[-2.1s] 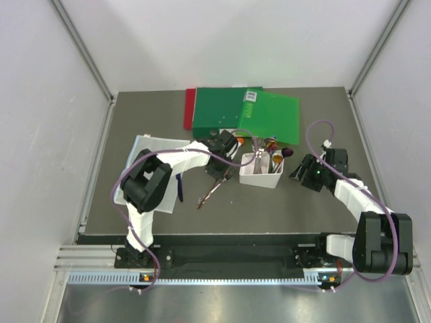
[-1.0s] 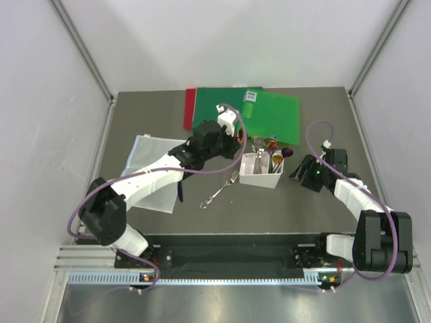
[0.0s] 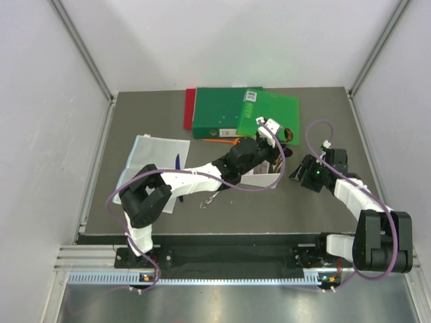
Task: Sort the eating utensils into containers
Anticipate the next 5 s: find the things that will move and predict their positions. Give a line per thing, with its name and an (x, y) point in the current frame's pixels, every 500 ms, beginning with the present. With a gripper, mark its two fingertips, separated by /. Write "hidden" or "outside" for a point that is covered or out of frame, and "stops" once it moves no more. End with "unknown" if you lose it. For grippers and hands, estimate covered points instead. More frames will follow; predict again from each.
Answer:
copper spoon: (282, 148) (275, 154) stops
ornate silver fork: (220, 189) (220, 189) (220, 189) (220, 189) (220, 189) (221, 192) (216, 203) (217, 180) (249, 135) (265, 139) (263, 154)
robot's left gripper: (286, 143)/(287, 143) (272, 146)/(279, 151) (243, 147)/(253, 154) (214, 187)/(223, 195) (216, 185)/(224, 192) (227, 190)/(227, 190) (217, 204)/(217, 204) (218, 174)/(218, 174) (249, 127)/(249, 127) (267, 135)/(267, 135) (258, 152)/(264, 154)

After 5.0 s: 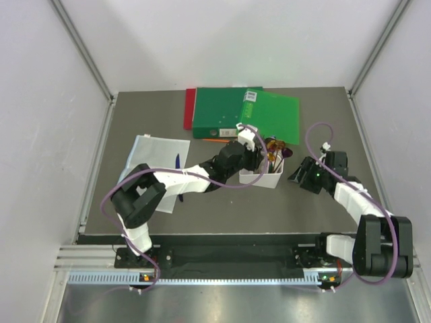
robot's left gripper: (257, 153)/(263, 156) (250, 140)/(259, 144) (209, 130)/(219, 135) (211, 147)/(218, 155) (215, 144)/(220, 153) (221, 136)/(226, 145) (218, 143)/(221, 148) (215, 154)/(218, 160) (221, 139)/(225, 147) (225, 137)/(228, 145) (225, 136)/(227, 145)
robot's right gripper: (289, 179)/(300, 185) (296, 160)/(308, 166) (299, 154)/(311, 161) (297, 155)/(310, 161) (293, 162)/(304, 168) (290, 166)/(302, 173) (290, 166)/(301, 173) (288, 167)/(299, 174) (288, 168)/(299, 175) (287, 172)/(297, 179) (286, 173)/(296, 179)

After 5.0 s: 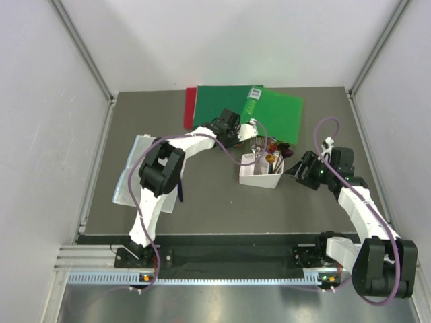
orange plastic spoon: (224, 141) (224, 141) (224, 142) (222, 154) (219, 162) (217, 163) (214, 166) (223, 165) (240, 161) (257, 158) (277, 166)
robot's left gripper: (225, 136)/(227, 145) (227, 137)/(228, 142) (228, 143)/(228, 144) (227, 154)/(227, 155) (221, 161)/(224, 165) (217, 162)/(217, 162) (212, 165)/(212, 165) (217, 161)/(217, 161) (209, 141)/(209, 141) (234, 126)/(234, 126) (278, 167)/(278, 167)

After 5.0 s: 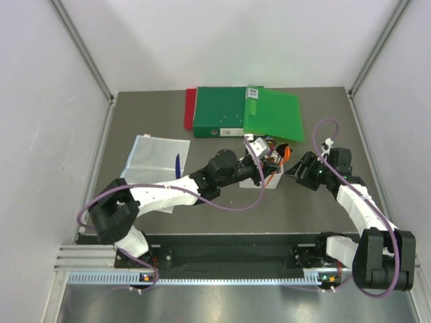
orange plastic spoon: (278, 166) (283, 153) (282, 157) (275, 161) stops
robot's left gripper: (279, 166)/(279, 166) (285, 153)/(285, 153) (278, 152)/(281, 156) (268, 144)/(276, 152) (196, 120)/(208, 121) (175, 167)/(184, 167) (172, 177)/(180, 176) (176, 180)/(182, 178) (180, 184)/(187, 182) (178, 184)/(186, 183) (181, 181)/(187, 180)

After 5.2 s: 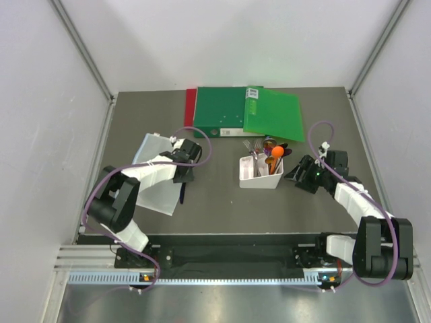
dark blue knife: (185, 180) (188, 180) (201, 176) (209, 171) (207, 172) (203, 175) (200, 179) (199, 180) (208, 187) (214, 191) (214, 191)
translucent zip pouch: (158, 174) (159, 174) (171, 170) (180, 166) (177, 164) (173, 162) (168, 159) stops
robot's left gripper: (181, 181)/(187, 180) (185, 182)/(189, 182) (195, 179)/(198, 179) (209, 172)/(212, 172) (195, 170)/(197, 169) (190, 169)/(193, 169) (196, 180)/(200, 180) (199, 182)/(199, 182) (205, 187)/(205, 187) (214, 192)/(214, 192) (212, 192)/(212, 192)

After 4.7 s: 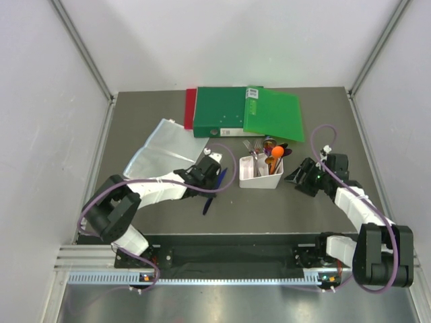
robot's left gripper: (214, 193)/(214, 193) (213, 185)/(213, 185) (211, 182)/(217, 184) (205, 192)/(212, 194) (213, 190)/(214, 191) (215, 194)/(215, 194) (216, 190)/(216, 190) (214, 191)/(217, 193) (215, 195)/(219, 196) (219, 196)/(219, 196) (215, 194)/(215, 194)

